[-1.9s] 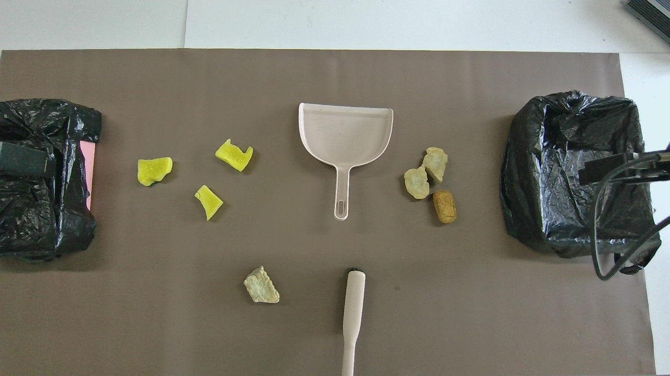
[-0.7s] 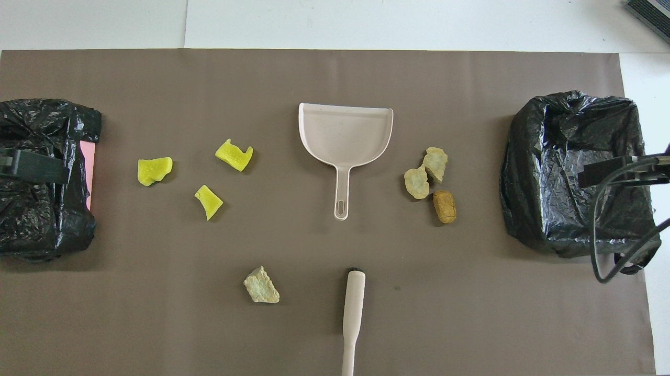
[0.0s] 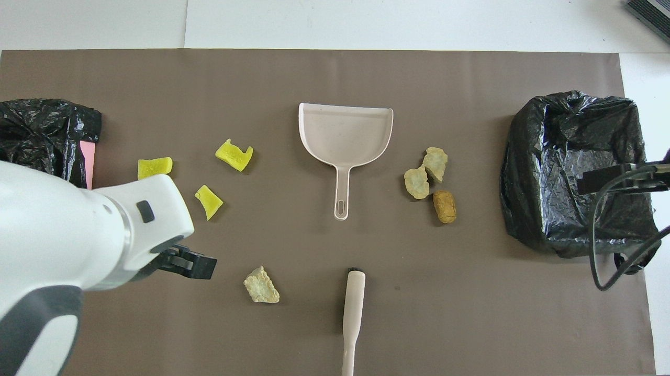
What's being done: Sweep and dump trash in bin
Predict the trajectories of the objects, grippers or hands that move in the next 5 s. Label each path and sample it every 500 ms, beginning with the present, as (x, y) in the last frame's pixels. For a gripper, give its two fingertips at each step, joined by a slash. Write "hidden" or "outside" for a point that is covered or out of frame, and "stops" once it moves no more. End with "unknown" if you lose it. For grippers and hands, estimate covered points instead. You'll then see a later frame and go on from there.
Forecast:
beige hand brush: (353, 323) (353, 323) (353, 323) (353, 323) (353, 323) (354, 319) (305, 277) (237, 235) (164, 194) (117, 174) (130, 181)
robot's left gripper: (203, 262)/(147, 244) (293, 313)/(245, 296) (351, 356)/(308, 341) (365, 371)/(325, 357) outside/(333, 367) (354, 364)/(343, 362) (309, 315)/(297, 315) (248, 270)/(236, 271) (174, 227)/(161, 229) (105, 201)/(92, 202) (126, 212)/(114, 211)
robot's right gripper: (643, 183)/(583, 185) (643, 185)/(582, 188) (637, 189)/(577, 192) (606, 191)/(550, 196) (602, 193)/(546, 198) (601, 194)/(545, 199) (599, 196)/(544, 200) (590, 197)/(536, 202) (465, 190)/(417, 190) (400, 188)/(356, 186) (363, 190)/(323, 190)

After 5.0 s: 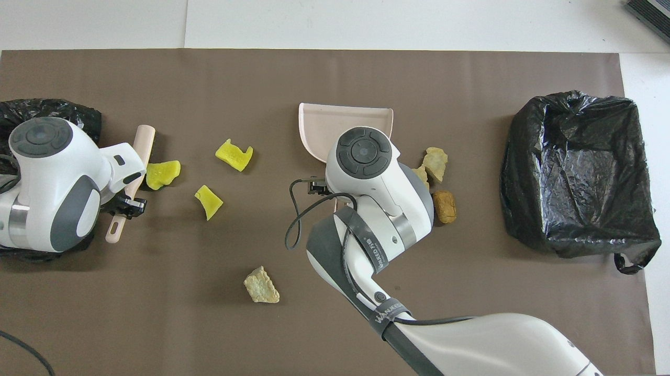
beige dustpan: (345, 144) (345, 144) (345, 144) (343, 140) (340, 167) (338, 204) (343, 222) (337, 224) stops
beige hand brush: (131, 182) (192, 193) (196, 189) (183, 197) (180, 205) (193, 204) (212, 203) (254, 229) (282, 250) (265, 284) (241, 318)
yellow sponge piece: (162, 173) (223, 188) (233, 190) (233, 190) (233, 190) (235, 190) (242, 191) (312, 221) (335, 232) stops
yellow and green sponge piece: (234, 156) (236, 156) (246, 158) (247, 158) (247, 158) (249, 158) (256, 160) (285, 169) (289, 180) (284, 184) (284, 184)
small yellow sponge wedge: (209, 202) (222, 210) (225, 212) (225, 212) (225, 212) (227, 213) (235, 216) hidden hidden hidden (264, 253)
robot's left gripper: (127, 213)/(115, 211) (185, 224)/(174, 221) (191, 221)/(180, 218) (176, 226)/(165, 224) (175, 239)/(163, 237) (193, 233)/(183, 231) (206, 233)/(196, 231) (245, 253)/(235, 249) (282, 287)/(272, 283) (263, 319)/(251, 317) (250, 353)/(237, 359)
robot's right gripper: (363, 190)/(323, 190) (360, 186)/(321, 186) (357, 189)/(327, 189) (352, 185)/(339, 185) (376, 207)/(364, 215) (395, 226)/(389, 239) (401, 225)/(398, 239) (390, 226)/(388, 239) stops

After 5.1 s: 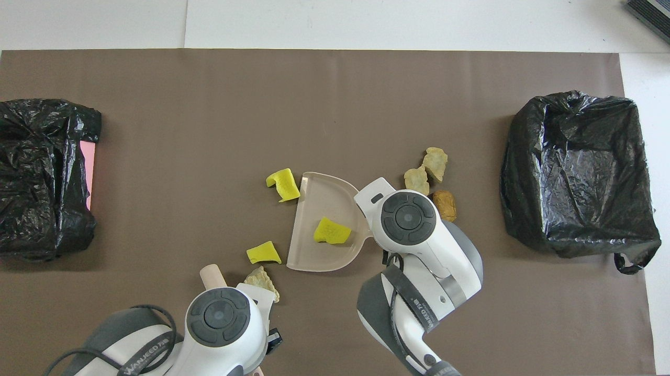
beige dustpan: (334, 225) (340, 229) (340, 229) (340, 229) (340, 229) (340, 227) (345, 221) (349, 216) stops
beige hand brush: (237, 324) (261, 337) (266, 304) (276, 285) (302, 280) (312, 270) (276, 238) (243, 216) (245, 224) (278, 243) (302, 238)
yellow sponge piece: (332, 231) (337, 236) (337, 236) (337, 236) (346, 235) (350, 234) (354, 230) (358, 226) (358, 226) (359, 228) (357, 234)
yellow and green sponge piece: (284, 184) (283, 187) (283, 187) (283, 187) (283, 188) (283, 188) (283, 188) (286, 189) (295, 192) (312, 193) (330, 185)
small yellow sponge wedge: (264, 253) (264, 253) (271, 237) (279, 221) (304, 207) (320, 211) (326, 210) (331, 204) (331, 204) (341, 210) (348, 208)
pale beige food scrap: (262, 286) (261, 284) (268, 266) (282, 249) (319, 248) (329, 247) (322, 245) (318, 239) (319, 238) (324, 240) (329, 240)
robot's left gripper: (255, 356)/(243, 363) (287, 354)/(280, 365) (299, 319)/(292, 328) (299, 307)/(289, 312) (312, 313)/(301, 314) (327, 310)/(315, 309) (276, 267)/(265, 266) (232, 245)/(222, 242) (233, 254)/(224, 250) (266, 273)/(257, 266) (290, 271)/(281, 265)
robot's right gripper: (391, 226)/(389, 239) (395, 221)/(396, 234) (396, 221)/(396, 234) (396, 221)/(396, 234) (396, 221)/(396, 234) (396, 221)/(396, 234) (403, 225)/(401, 238) stops

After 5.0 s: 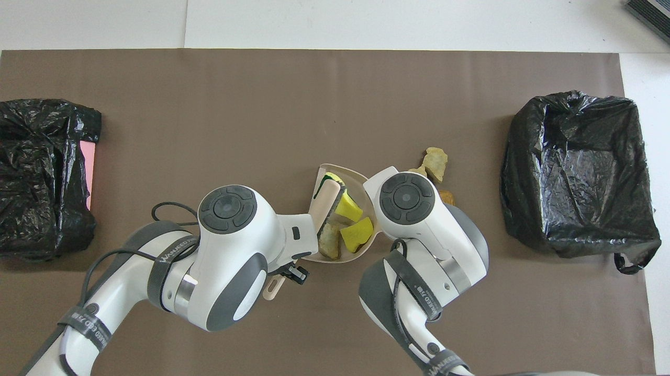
beige dustpan: (349, 216) (349, 215) (350, 215) (350, 215) (350, 215) (357, 210) (366, 203) (370, 201) (388, 192) (445, 167) (533, 157)
beige hand brush: (303, 237) (303, 236) (311, 275) (310, 312) (301, 329) (301, 329) (317, 333) (329, 338) (331, 335) stops
yellow sponge piece: (357, 234) (358, 233) (359, 232) (354, 236) (353, 235) (359, 230) (369, 223) (372, 221) (390, 211) (446, 190) (537, 183)
yellow and green sponge piece: (331, 185) (334, 183) (342, 214) (342, 240) (329, 249) (332, 244) (341, 237) (344, 234) (363, 224) (415, 199) (507, 194)
small yellow sponge wedge: (349, 208) (349, 194) (349, 188) (349, 187) (349, 187) (356, 183) (365, 176) (368, 174) (387, 163) (448, 137) (539, 126)
pale beige food scrap: (329, 240) (327, 239) (325, 238) (325, 236) (325, 235) (331, 229) (339, 222) (342, 220) (359, 209) (412, 183) (499, 176)
robot's left gripper: (291, 271)/(281, 265) (291, 265)/(282, 259) (299, 311)/(289, 304) (296, 358)/(286, 350) (289, 374)/(278, 368) outside/(282, 374) outside outside outside outside (355, 362)/(314, 366)
robot's right gripper: (404, 222)/(401, 235) (405, 222)/(403, 235) (406, 222)/(403, 235) (406, 222)/(403, 235) (406, 222)/(403, 234) (412, 219)/(409, 231) (424, 211)/(421, 224) (426, 210)/(422, 223) (447, 201)/(444, 214) (515, 186)/(509, 200) (627, 179)/(620, 194)

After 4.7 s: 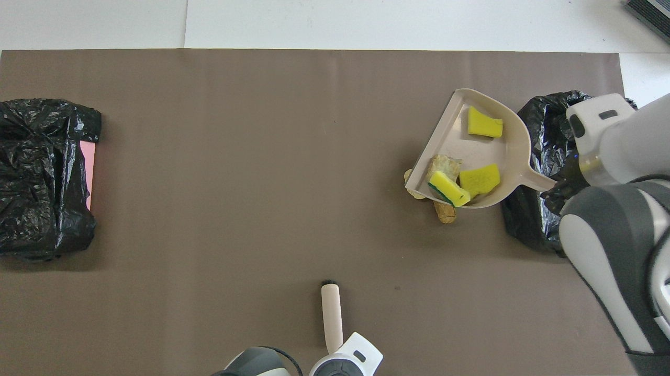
beige dustpan: (481, 155) (556, 159) (632, 163) (639, 170) (641, 174) (651, 173) (664, 169) (665, 183) (649, 207) (647, 207) (631, 183)
yellow sponge piece: (479, 181) (561, 184) (644, 187) (648, 188) (652, 187) (642, 187) (619, 189) (618, 181) hidden hidden hidden
yellow and green sponge piece: (448, 189) (532, 196) (616, 203) (620, 210) (625, 216) (615, 219) (593, 222) stops
small yellow sponge wedge: (484, 124) (563, 127) (642, 129) (628, 141) (617, 152) (612, 154) (608, 148) (627, 155) (570, 182) (572, 181) hidden
pale beige food scrap: (444, 172) (523, 177) (603, 182) (607, 192) (614, 197) (611, 200) (596, 201) (597, 204) (593, 203) (589, 204) hidden
robot's left gripper: outside (351, 336)/(309, 338) (311, 243)/(263, 239) (213, 191)/(155, 181) (89, 197)/(24, 187) (35, 203)/outside (26, 200)/outside stops
robot's right gripper: (550, 180)/(543, 195) (660, 183)/(652, 198) outside outside outside outside outside outside outside outside outside

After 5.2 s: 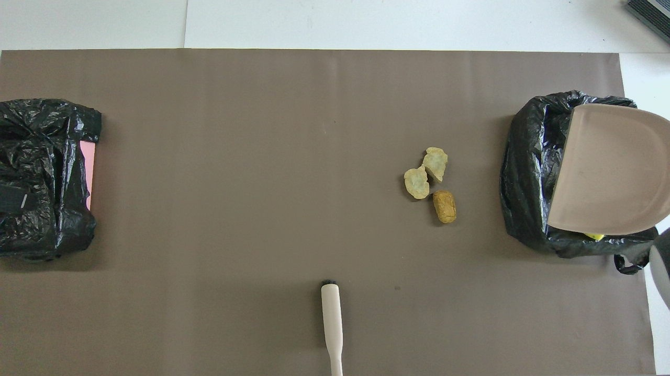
beige dustpan: (622, 173) (501, 153) (416, 151) (369, 141) (336, 134) (319, 137) (314, 141) stops
robot's left gripper: (25, 201)/outside (25, 201)/outside (25, 201)/outside (25, 201)/outside (25, 201)/outside (25, 206)/outside (26, 205)/outside (90, 164)/(28, 152) (264, 146)/(216, 139) (347, 178)/(308, 173) (330, 180)/(303, 179)
robot's right gripper: outside (567, 194)/(554, 207) (454, 206)/(440, 213) (387, 194)/(372, 197) (343, 183)/(329, 184) (324, 189)/(311, 189) (340, 198)/(305, 199) (348, 276)/(303, 280) (353, 369)/outside outside outside

